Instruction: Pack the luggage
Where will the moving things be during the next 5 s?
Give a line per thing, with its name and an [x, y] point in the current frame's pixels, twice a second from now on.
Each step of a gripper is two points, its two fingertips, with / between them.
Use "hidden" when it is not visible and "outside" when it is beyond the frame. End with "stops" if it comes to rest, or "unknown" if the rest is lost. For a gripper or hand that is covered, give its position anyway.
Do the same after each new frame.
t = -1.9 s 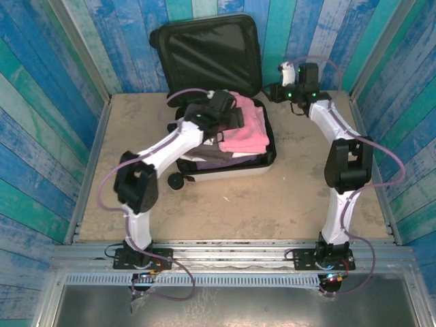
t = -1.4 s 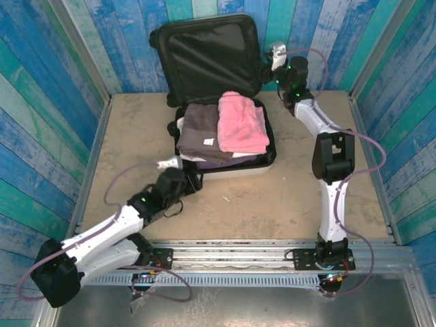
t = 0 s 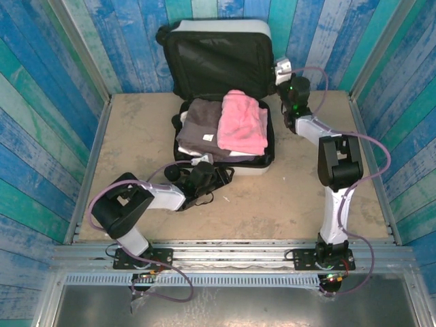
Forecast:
white hard-shell suitcase: [220, 99] [222, 109] [222, 122] [222, 127] [231, 128] [247, 129] [255, 127] [245, 111] [232, 114] [220, 122] [220, 132]
pink folded towel: [242, 123] [243, 120] hidden hidden hidden hidden hidden [268, 116] [268, 117] stops
dark grey folded towel: [202, 129] [203, 125] hidden hidden hidden hidden hidden [243, 139] [244, 142] [246, 146] [247, 149]
robot's left gripper: [221, 177]/[232, 170] [218, 173]/[231, 166] [203, 183]/[217, 180] [138, 106]/[160, 96] [161, 139]/[169, 134] [196, 158]/[205, 156] [232, 173]/[246, 176] [173, 82]/[194, 84] [219, 113]/[232, 122] [116, 90]/[138, 81] [112, 144]/[118, 128]
robot's right gripper: [269, 66]/[269, 66] [266, 99]/[277, 95] [291, 167]/[304, 168] [281, 149]/[290, 151] [294, 143]/[304, 144] [294, 144]/[304, 146] [310, 146]/[321, 149] [311, 142]/[318, 146] [311, 132]/[319, 137] [305, 129]/[315, 133] [303, 134]/[314, 138]

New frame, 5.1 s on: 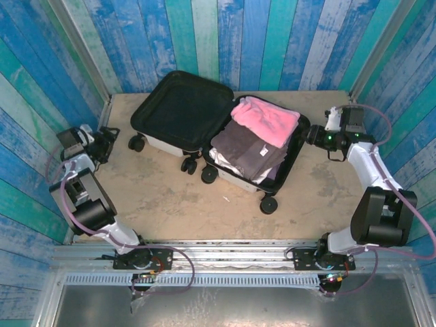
white hard-shell suitcase: [221, 134] [221, 134] [221, 134] [221, 134] [221, 134] [221, 134] [223, 129] [216, 122] [204, 124] [211, 128] [211, 133]
pink folded towel: [266, 121] [266, 121] [266, 121] [266, 121] [266, 121] [266, 121] [269, 119] [254, 117] [221, 116] hidden hidden
dark grey folded towel: [247, 149] [247, 149] [247, 149] [247, 149] [247, 149] [247, 149] [256, 150] [243, 149] [212, 148] hidden hidden
robot's left gripper: [112, 146]/[119, 130] [125, 132]/[139, 127] [122, 138]/[136, 138] [129, 144]/[143, 145] [129, 144]/[142, 145] [134, 142]/[142, 144] [128, 140]/[138, 142] [130, 114]/[142, 119] [145, 114]/[157, 121] [217, 144]/[227, 174] [137, 83]/[171, 92]
robot's right gripper: [303, 134]/[314, 138] [300, 136]/[311, 140] [300, 137]/[312, 140] [302, 138]/[313, 141] [300, 140]/[311, 144] [299, 137]/[309, 142] [296, 143]/[305, 150] [282, 141]/[289, 145] [249, 141]/[258, 143] [298, 142]/[310, 146] [283, 147]/[293, 151]

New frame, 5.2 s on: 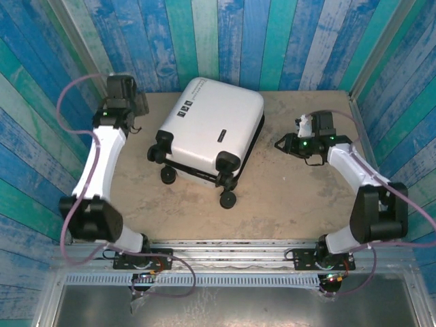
white hard-shell suitcase: [211, 135] [221, 132] [231, 130] [239, 127] [239, 127] [239, 127] [239, 127] [239, 127] [239, 127] [237, 128] [231, 130]
robot's left gripper: [120, 102]/[141, 98] [151, 141]/[164, 134] [186, 161]/[199, 155] [184, 152]/[205, 149] [204, 196]/[222, 205] [216, 186]/[230, 195] [219, 181]/[232, 189] [223, 176]/[232, 182] [227, 178]/[227, 179] [229, 181]/[229, 181] [233, 180]/[234, 181]
robot's right gripper: [276, 145]/[284, 148] [260, 136]/[265, 138] [268, 112]/[274, 115] [292, 114]/[309, 115] [241, 164]/[256, 155] [229, 177]/[242, 169] [233, 174]/[242, 169] [234, 173]/[242, 168] [234, 173]/[243, 168] [228, 173]/[236, 169] [214, 175]/[223, 172]

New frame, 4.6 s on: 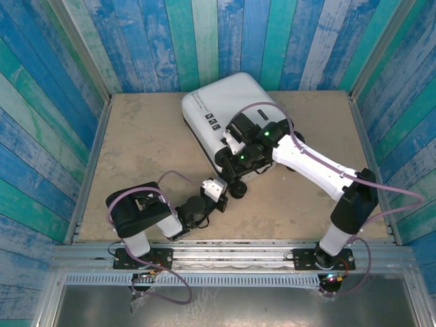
white hard-shell suitcase: [236, 129] [230, 130] [223, 132] [216, 134] [216, 134] [213, 134] [200, 133] [192, 132] [181, 134] [174, 138] [173, 139]
robot's left gripper: [230, 182]/[230, 182] [235, 180]/[235, 180] [239, 177]/[239, 177] [240, 178]/[240, 178] [240, 177]/[240, 177] [247, 176]/[247, 176] [248, 171]/[248, 171] [241, 165]/[241, 165] [239, 155]/[244, 153] [249, 172]/[272, 175] [272, 162]/[298, 180]
robot's right gripper: [225, 173]/[234, 170] [207, 177]/[216, 174] [172, 175]/[186, 173] [233, 151]/[252, 144] [250, 169]/[266, 164] [252, 166]/[261, 164] [233, 167]/[242, 166] [216, 167]/[226, 167] [208, 163]/[218, 165] [199, 158]/[217, 154] [291, 131]/[313, 129]

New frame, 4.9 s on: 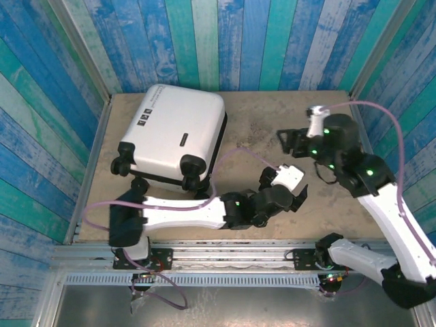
white hard-shell suitcase: [173, 139] [173, 139] [173, 139] [173, 139] [173, 139] [173, 139] [173, 139] [174, 139] [179, 139] [192, 138] [199, 137]
robot's left gripper: [280, 168]/[304, 185] [187, 166]/[216, 173] [163, 184]/[190, 184] [178, 182]/[204, 183] [185, 179]/[206, 178] [188, 181]/[208, 180] [190, 183]/[202, 183] [195, 182]/[206, 183] [199, 182]/[209, 185] [208, 183]/[218, 188] [212, 180]/[220, 189]
robot's right gripper: [277, 133]/[298, 131] [273, 159]/[291, 150] [224, 196]/[234, 178] [217, 185]/[221, 169] [211, 188]/[213, 174] [211, 183]/[212, 176] [211, 180]/[211, 180] [221, 165]/[221, 165] [236, 126]/[236, 126] [251, 112]/[251, 112] [253, 107]/[253, 107]

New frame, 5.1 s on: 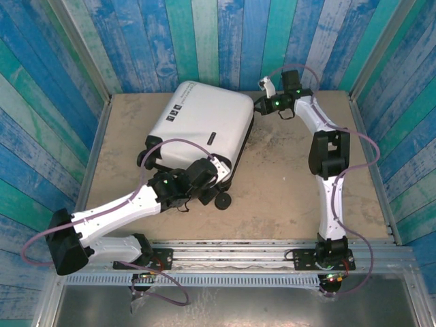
white hard-shell suitcase: [200, 137] [203, 137] [212, 137] [221, 136] [215, 128] [209, 122] stops
robot's left gripper: [212, 179]/[220, 189] [216, 177]/[223, 188] [222, 180]/[230, 191] [234, 181]/[243, 190] [232, 174]/[243, 176] [230, 160]/[240, 161] [230, 161]/[240, 164] [229, 162]/[239, 165] stops
robot's right gripper: [252, 107]/[252, 107] [252, 104]/[252, 104] [262, 106]/[262, 106] [277, 108]/[277, 108] [267, 116]/[267, 116] [251, 131]/[257, 131] [261, 119]/[269, 115] [253, 135]/[259, 131] [259, 125]/[259, 125] [256, 131]/[264, 126] [254, 125]/[255, 124]

